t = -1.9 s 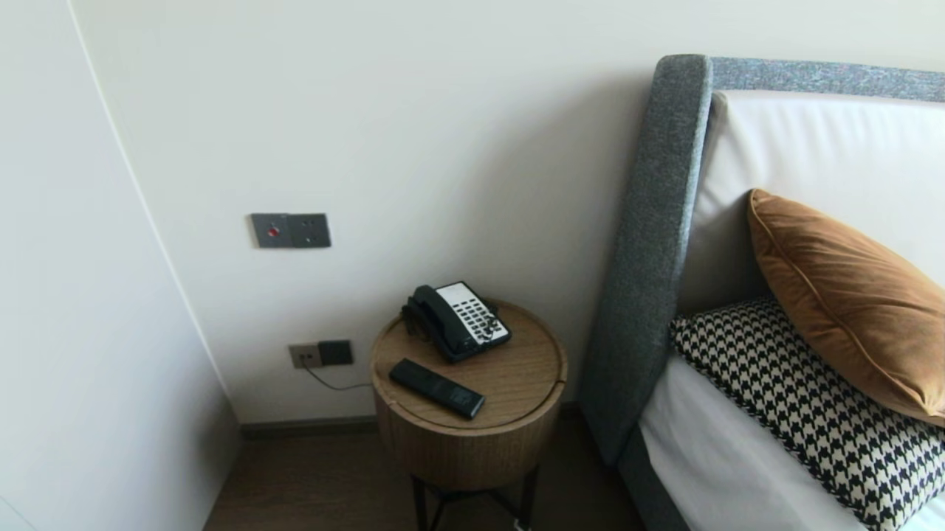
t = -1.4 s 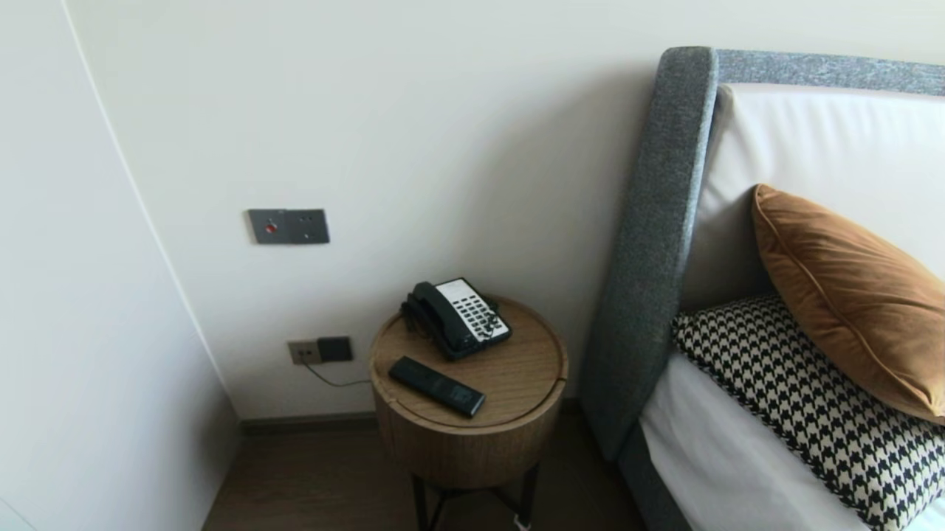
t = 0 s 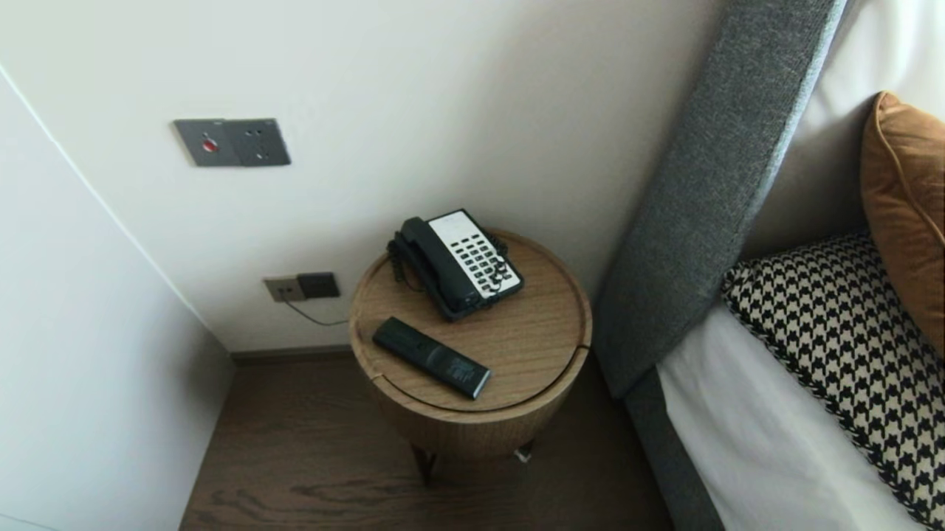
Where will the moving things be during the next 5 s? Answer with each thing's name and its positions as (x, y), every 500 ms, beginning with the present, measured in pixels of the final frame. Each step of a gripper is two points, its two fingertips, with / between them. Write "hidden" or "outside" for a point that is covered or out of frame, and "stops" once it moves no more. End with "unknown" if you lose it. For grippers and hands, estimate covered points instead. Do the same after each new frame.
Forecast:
wooden nightstand drawer: (471, 366) (472, 353) (475, 338) stops
robot's left gripper: outside outside outside outside outside outside (30, 406)/(33, 406) (140, 401)/(142, 402) (246, 402)/(248, 403) (287, 414)/(289, 414) (363, 393)/(365, 393)

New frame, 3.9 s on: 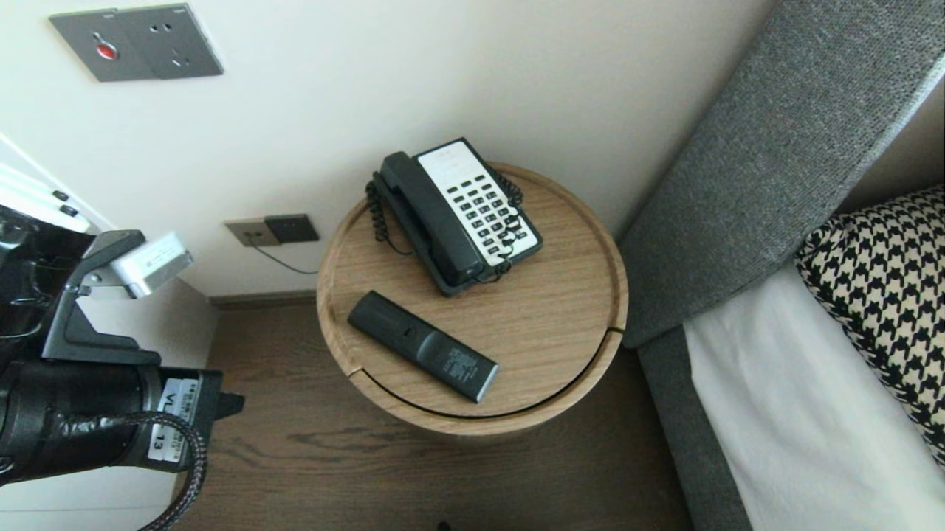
wooden nightstand drawer: (475, 332) (475, 332) (475, 332) (475, 332) (475, 332) (475, 332) (475, 332) (475, 332) (476, 334) (478, 346) (486, 374)
robot's left gripper: (239, 402)/(241, 402) (275, 414)/(277, 415) (356, 391)/(358, 391) (394, 394)/(396, 395) (408, 392)/(410, 392) (415, 391)/(417, 391) (418, 402)/(419, 403) (412, 414)/(414, 414) (418, 407)/(420, 407) (414, 422)/(416, 423) (411, 450)/(413, 450)

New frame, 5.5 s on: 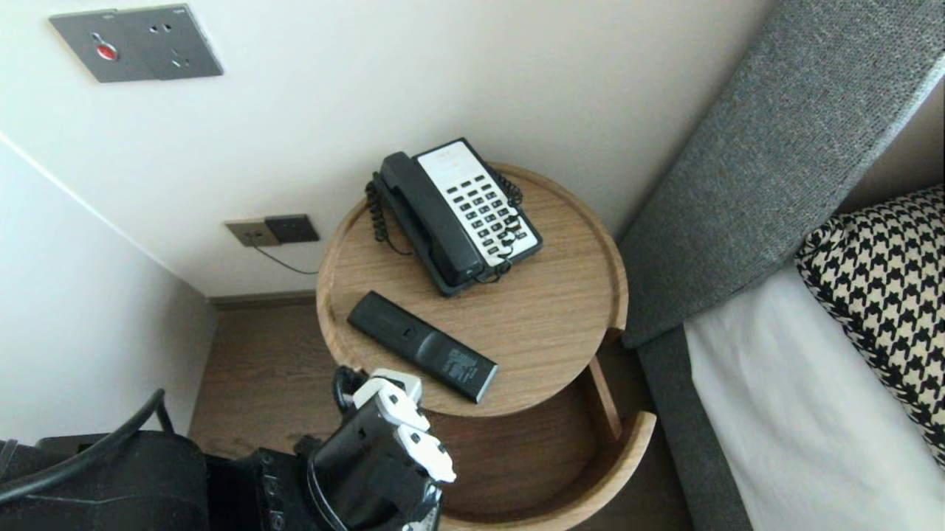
wooden nightstand drawer: (496, 414) (505, 448) (513, 475) stops
robot's left gripper: (412, 493)/(413, 493) outside outside outside (344, 466)/(346, 466) (291, 392)/(293, 393) (294, 368)/(296, 368) (310, 338)/(329, 357) (350, 295)/(372, 369) (430, 300)/(431, 405) (474, 333)/(451, 452)

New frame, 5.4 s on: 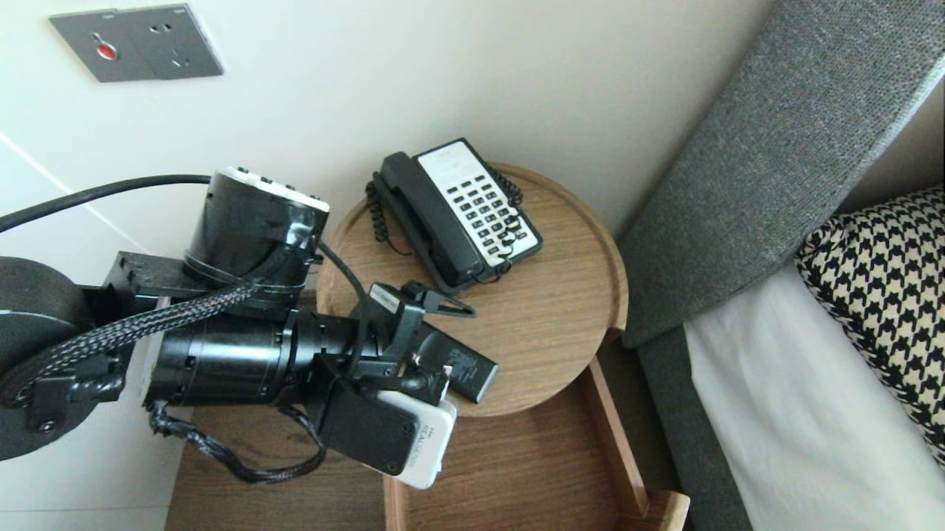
robot's left gripper: (478, 319)/(439, 421) (487, 315)/(436, 398) (458, 312)/(408, 405) (394, 328)/(338, 424) (378, 313)/(337, 408) (393, 295)/(361, 385) (412, 281)/(382, 367) (401, 294)/(367, 380) (393, 301)/(357, 385) (401, 291)/(368, 373) (404, 288)/(371, 368)

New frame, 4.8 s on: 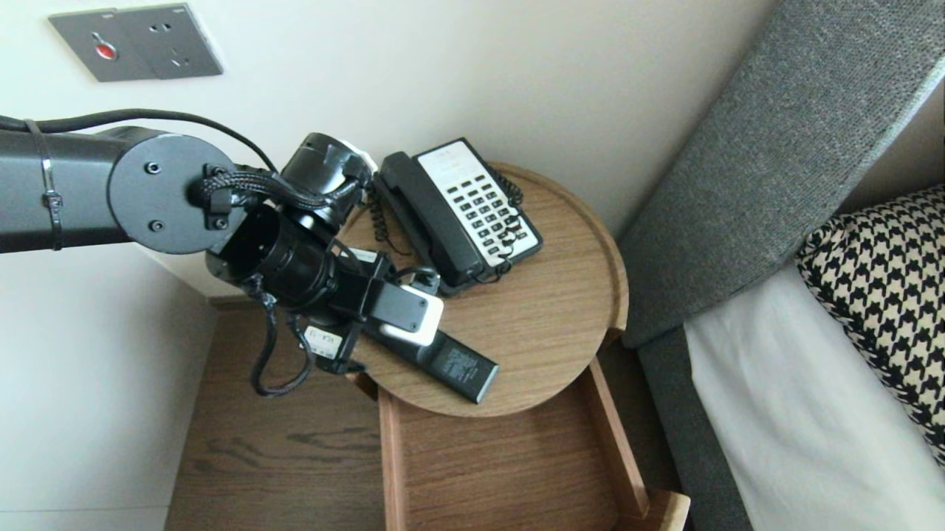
robot's left gripper: (403, 288)/(370, 368) (401, 296)/(364, 377) (402, 304)/(362, 383) (398, 315)/(354, 395) (400, 317)/(355, 399) (428, 309)/(386, 390) (452, 313)/(409, 394) (454, 316)/(411, 396) (453, 319)/(410, 398) (446, 331)/(416, 389) (440, 342)/(420, 380)

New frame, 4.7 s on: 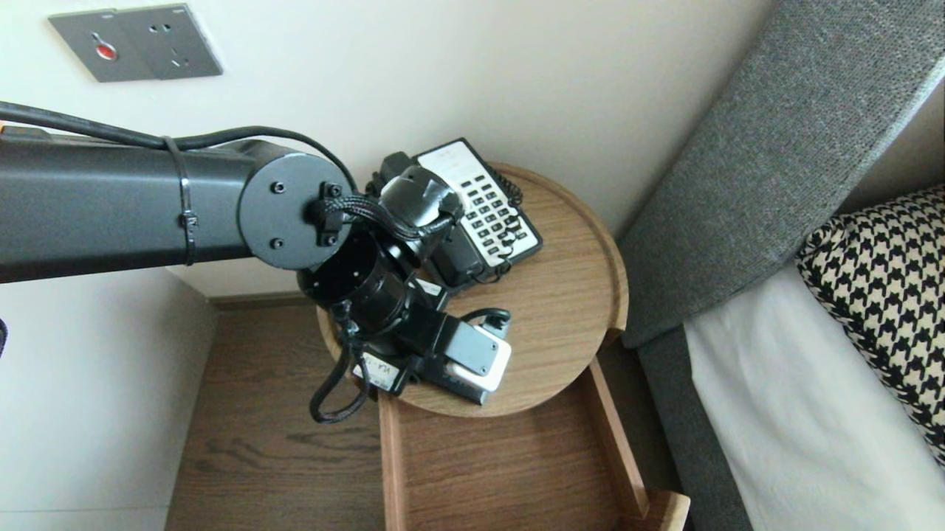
black remote control: (421, 354) (414, 349) (417, 352) (433, 366) hidden hidden hidden (454, 455) (457, 484) (475, 478) (491, 476)
robot's left gripper: (441, 340)/(421, 379) (438, 339)/(418, 378) (433, 327)/(415, 370) (459, 343)/(440, 390) (443, 357)/(421, 407) (437, 377)/(414, 431) (462, 387)/(441, 443) (452, 415)/(443, 476) (477, 444)/(483, 508) (496, 444)/(504, 506) (511, 448)/(519, 506)

